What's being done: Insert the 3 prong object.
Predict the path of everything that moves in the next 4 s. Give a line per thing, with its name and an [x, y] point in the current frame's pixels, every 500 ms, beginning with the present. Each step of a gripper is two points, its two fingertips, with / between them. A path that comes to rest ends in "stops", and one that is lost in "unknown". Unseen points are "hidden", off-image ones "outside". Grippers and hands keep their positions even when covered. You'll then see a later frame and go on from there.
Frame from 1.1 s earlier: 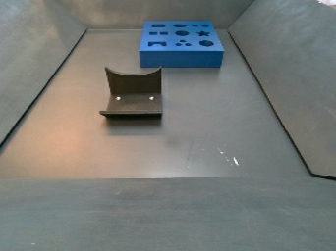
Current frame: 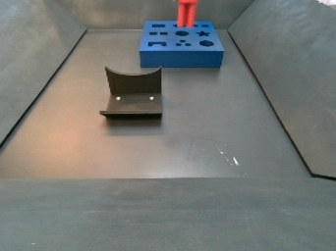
red three-prong peg: [187, 4] [183, 19] [183, 22] [183, 22] [184, 22] [184, 23] [184, 30] [184, 37] [184, 39]
robot gripper: outside [171, 18]/[195, 16] [172, 21]/[195, 19] [172, 21]/[195, 19] [172, 21]/[195, 19] [173, 23]/[196, 21] [173, 30]/[196, 28] [173, 38]/[196, 36] [173, 41]/[195, 38]

